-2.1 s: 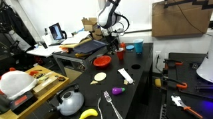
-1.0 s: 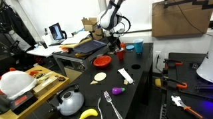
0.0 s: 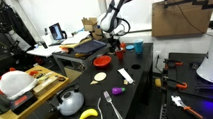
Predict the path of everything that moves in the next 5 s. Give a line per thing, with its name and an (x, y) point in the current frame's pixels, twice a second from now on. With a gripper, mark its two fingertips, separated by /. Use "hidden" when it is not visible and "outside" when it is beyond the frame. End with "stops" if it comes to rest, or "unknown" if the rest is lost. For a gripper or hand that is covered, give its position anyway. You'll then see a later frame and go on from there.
red plastic cup: (119, 54) (119, 54) (119, 54) (119, 54) (119, 53) (120, 52) (119, 48) (116, 45) (113, 44) (115, 45) (116, 46)
gripper: (120, 50)/(116, 55) (119, 50)/(115, 55) (118, 52)/(115, 57) (117, 54)/(116, 56) (117, 53)/(116, 54) (118, 52)/(118, 52) (117, 48)/(117, 48) (113, 43)/(113, 43) (111, 43)/(111, 43) (114, 45)/(114, 45) (115, 46)/(115, 46)

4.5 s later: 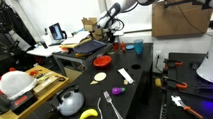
gripper: (114, 45)/(114, 45) (115, 46)/(115, 46) (115, 46)/(114, 47) (115, 43)/(112, 46) (112, 39)/(108, 43) (107, 36)/(102, 38) (104, 36)/(98, 37) (102, 38)/(95, 40) (103, 35)/(95, 38) (110, 32)/(102, 34) (113, 28)/(105, 31)

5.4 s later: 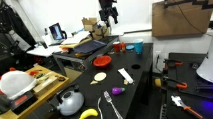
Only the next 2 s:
gripper: (116, 24)/(108, 27) (117, 18)/(110, 21) (116, 13)/(109, 16) (114, 10)/(107, 11) (112, 3)/(105, 2)

